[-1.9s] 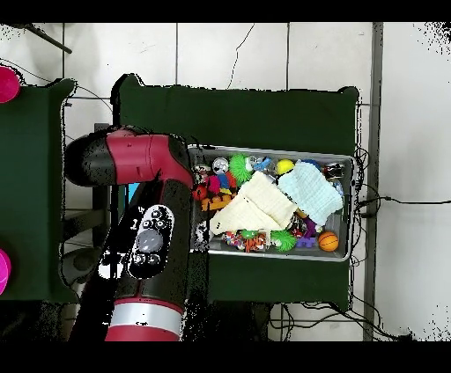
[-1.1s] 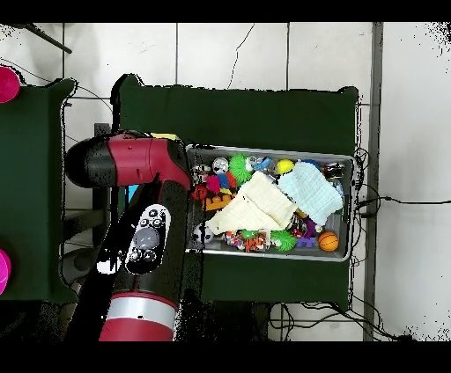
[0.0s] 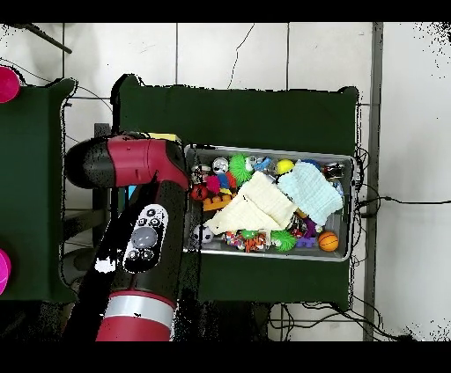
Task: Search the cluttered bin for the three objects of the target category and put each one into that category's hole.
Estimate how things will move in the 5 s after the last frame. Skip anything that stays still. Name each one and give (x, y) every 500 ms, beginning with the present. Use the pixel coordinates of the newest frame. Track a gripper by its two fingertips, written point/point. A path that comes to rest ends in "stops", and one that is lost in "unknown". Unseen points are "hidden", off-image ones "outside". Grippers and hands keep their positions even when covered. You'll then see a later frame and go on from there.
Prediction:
gripper: (147, 135)/(161, 138) (145, 137)/(159, 140) (145, 137)/(159, 140) (145, 137)/(159, 140) (145, 137)/(159, 140) (145, 139)/(159, 142) (146, 142)/(160, 145) (146, 143)/(160, 146) stops

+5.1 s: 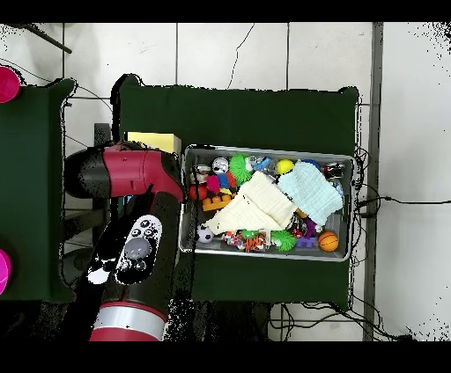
gripper: (143, 144)/(156, 148) (140, 145)/(154, 148) (139, 145)/(153, 148) (139, 144)/(153, 148) (138, 141)/(152, 146) (131, 138)/(145, 142) (123, 136)/(132, 139) (124, 136)/(124, 136) (134, 130)/(134, 130) (167, 115)/(167, 115) (181, 107)/(181, 107)

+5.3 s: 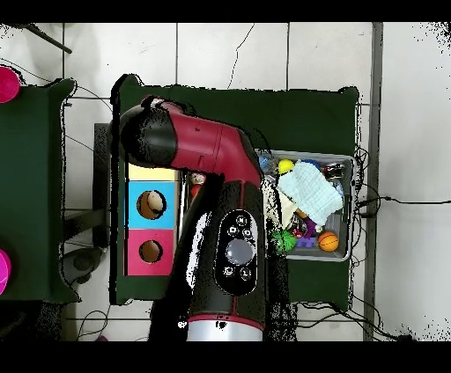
gripper: (176, 107)/(176, 107) (166, 111)/(166, 111) (169, 120)/(169, 120) (173, 129)/(173, 129) (170, 138)/(170, 138) (153, 135)/(153, 135) (149, 132)/(149, 132) (150, 135)/(150, 135) (159, 132)/(159, 132) (171, 132)/(171, 132) (176, 131)/(176, 131)

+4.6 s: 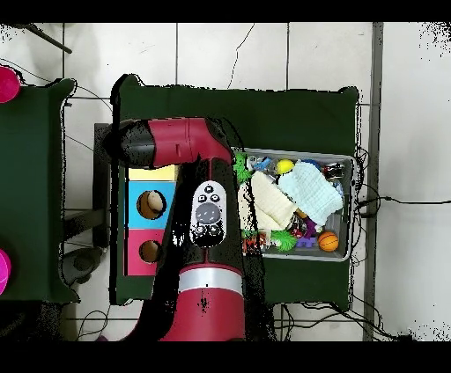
gripper: (173, 133)/(173, 133) (176, 131)/(176, 131) (177, 131)/(177, 131) (172, 133)/(172, 133) (158, 135)/(158, 135) (151, 135)/(151, 135) (156, 135)/(156, 135) (160, 142)/(160, 142) (153, 149)/(153, 149) (152, 155)/(152, 155) (156, 153)/(156, 153)

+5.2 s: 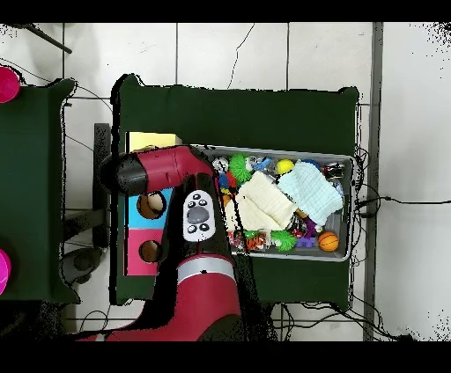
gripper: (157, 154)/(157, 154) (163, 155)/(163, 155) (161, 159)/(161, 159) (163, 161)/(163, 161) (192, 139)/(192, 139) (246, 106)/(246, 106) (271, 98)/(271, 98) (272, 117)/(272, 117) (277, 149)/(287, 153) (280, 162)/(295, 168) (284, 163)/(299, 168)

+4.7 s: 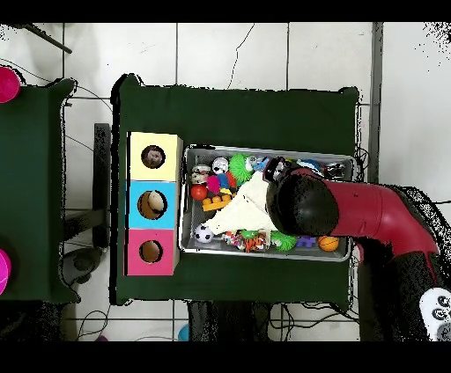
gripper: (283, 162)/(298, 167) (284, 166)/(298, 170) (282, 160)/(296, 164) (262, 156)/(277, 157) (252, 154)/(266, 155) (261, 158)/(275, 159) (259, 176)/(273, 178) (264, 188)/(278, 189) (282, 198)/(295, 199) (291, 195)/(295, 195) (294, 191)/(294, 191)

